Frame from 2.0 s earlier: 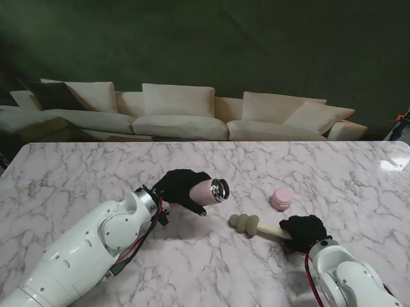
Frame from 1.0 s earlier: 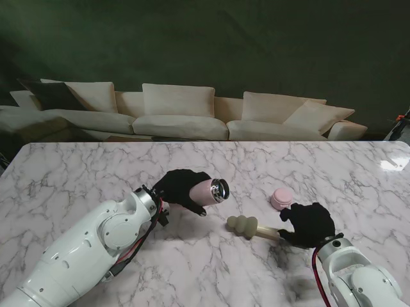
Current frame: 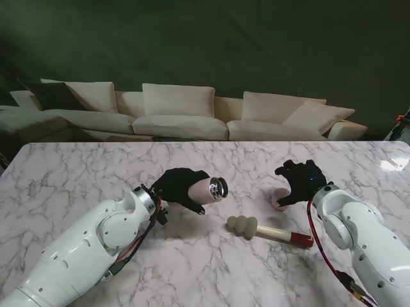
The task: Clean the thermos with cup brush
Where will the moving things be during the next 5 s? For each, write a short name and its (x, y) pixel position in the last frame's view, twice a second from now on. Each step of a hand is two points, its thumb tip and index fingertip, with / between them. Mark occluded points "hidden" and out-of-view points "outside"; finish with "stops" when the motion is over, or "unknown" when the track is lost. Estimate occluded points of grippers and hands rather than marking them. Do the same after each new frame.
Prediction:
pink thermos lid: (281, 199) (281, 199) (282, 199) (283, 198) (286, 191) (265, 180) (242, 179) (234, 179) (229, 180) (225, 181) (223, 182)
right robot hand: (278, 204)/(277, 172) (275, 209)/(275, 181) (276, 209)/(272, 188) (277, 208)/(273, 189) (279, 201)/(276, 182) (259, 194)/(255, 171) (234, 193)/(230, 170) (225, 191)/(223, 168) (220, 190)/(219, 169) (214, 186)/(217, 168) (210, 183)/(214, 166)

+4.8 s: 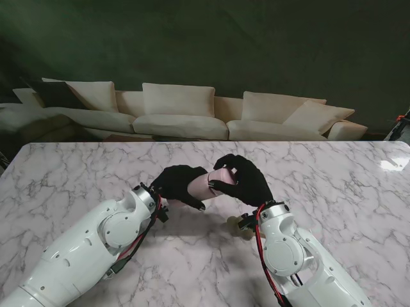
pink thermos lid: (222, 181) (224, 183) (225, 184) stops
right robot hand: (211, 184)/(215, 168) (208, 181)/(213, 163) (205, 178)/(211, 158) (216, 182)/(217, 154) (242, 196)/(226, 162) (235, 199)/(222, 167) (228, 203)/(220, 173) (218, 198)/(219, 174) (214, 193)/(216, 169) (219, 199)/(218, 161) (225, 205)/(223, 163)

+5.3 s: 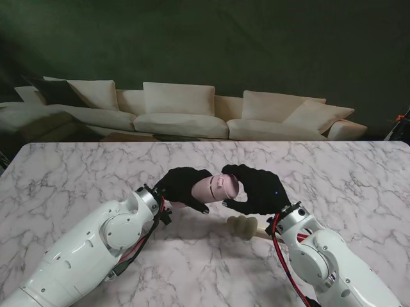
right robot hand: (224, 203)/(224, 171) (215, 196)/(225, 171) (219, 190)/(221, 166) (239, 194)/(222, 174) (250, 199)/(222, 178) (237, 199)/(219, 175) (221, 199)/(229, 177) (217, 193)/(219, 163) (226, 209)/(220, 164) (215, 196)/(220, 173) (219, 187)/(226, 161)

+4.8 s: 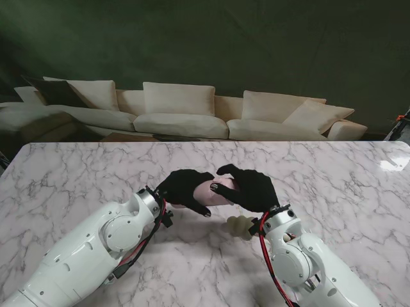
right robot hand: (213, 187)/(218, 172) (229, 186)/(238, 144) (248, 195)/(226, 170) (242, 203)/(218, 178) (226, 203)/(220, 178) (221, 197)/(221, 171) (226, 188)/(227, 159) (236, 203)/(234, 162) (243, 205)/(229, 168) (235, 206)/(225, 174) (222, 203)/(229, 170)

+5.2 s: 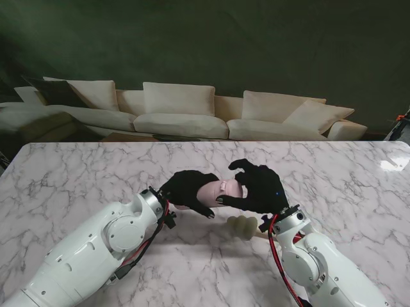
right robot hand: (218, 200)/(231, 167) (221, 196)/(226, 153) (226, 210)/(223, 170) (220, 201)/(225, 174) (220, 193)/(223, 171) (225, 196)/(224, 173) (230, 203)/(224, 176) (236, 209)/(225, 179) (232, 209)/(228, 180) (229, 202)/(230, 181) (243, 196)/(244, 166)

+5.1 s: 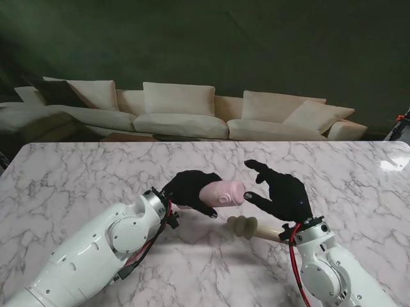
pink thermos body: (208, 195) (209, 194) (208, 194) (208, 195) (209, 194) (211, 189) (217, 186) (218, 191) (213, 194) (210, 196) (207, 197)
pink thermos lid: (231, 193) (233, 192) (232, 191) (232, 192) (233, 191) (235, 180) (236, 170) (228, 173) (223, 175) (219, 177) (215, 178)
left robot hand: (214, 216)/(221, 180) (215, 215)/(222, 178) (215, 215)/(222, 178) (215, 215)/(222, 179) (216, 214)/(222, 178) (222, 205)/(222, 169) (231, 198)/(224, 162) (228, 199)/(221, 162) (224, 201)/(216, 165) (220, 202)/(212, 167) (217, 204)/(207, 168)
right robot hand: (247, 195)/(247, 163) (241, 219)/(238, 169) (228, 206)/(229, 173) (227, 197)/(233, 167) (234, 190)/(239, 155) (252, 188)/(260, 152) (258, 188)/(265, 154) (258, 190)/(265, 157) (258, 191)/(265, 158) (259, 190)/(266, 157) (261, 189)/(268, 156)

